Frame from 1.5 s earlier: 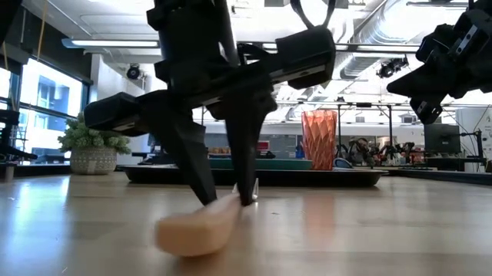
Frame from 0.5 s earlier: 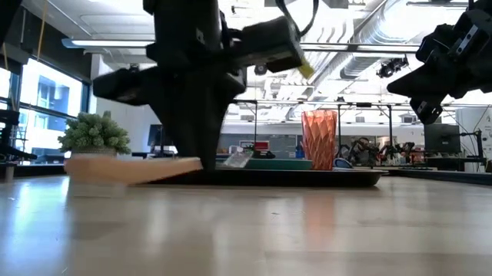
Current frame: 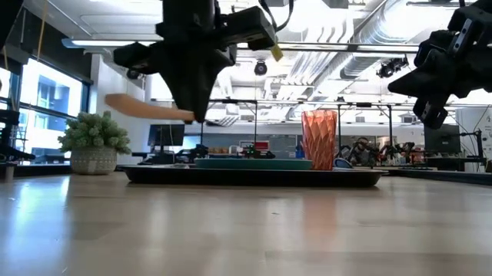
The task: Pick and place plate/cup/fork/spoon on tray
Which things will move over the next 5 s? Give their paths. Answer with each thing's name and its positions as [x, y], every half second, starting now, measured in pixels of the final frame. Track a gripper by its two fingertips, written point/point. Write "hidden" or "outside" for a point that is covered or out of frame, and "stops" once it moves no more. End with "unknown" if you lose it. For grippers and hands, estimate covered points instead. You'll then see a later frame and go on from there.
fork with peach handle: [168, 113] [170, 124] [171, 135] [172, 145] [174, 157] [177, 164] [180, 167] stops
robot's left gripper: [191, 125]/[195, 125] [177, 109]/[180, 108] [180, 127]/[183, 127] [178, 147]/[181, 146] [181, 155]/[184, 154] [184, 166]/[187, 166] [185, 175]/[188, 174] [186, 176]/[190, 175] [185, 176]/[192, 174] [184, 176]/[192, 174] [185, 169]/[193, 166]

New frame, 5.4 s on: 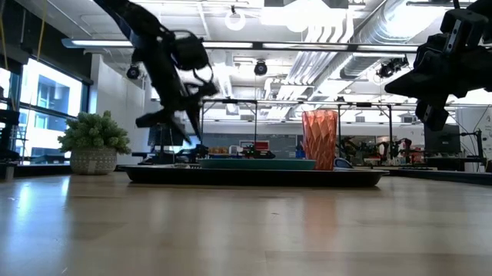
robot's left gripper: [192, 147]/[199, 143] [196, 83]/[202, 77] outside outside outside [107, 27]/[98, 17] [109, 51]/[100, 41] stops
robot's right gripper: [385, 88]/[385, 88] [385, 88]/[385, 88] [380, 70]/[380, 70] [375, 57]/[375, 57] [376, 57]/[376, 57] [376, 57]/[376, 57] [389, 15]/[389, 15] [387, 26]/[387, 26] [391, 56]/[391, 56] [395, 81]/[395, 81] [394, 79]/[394, 79]

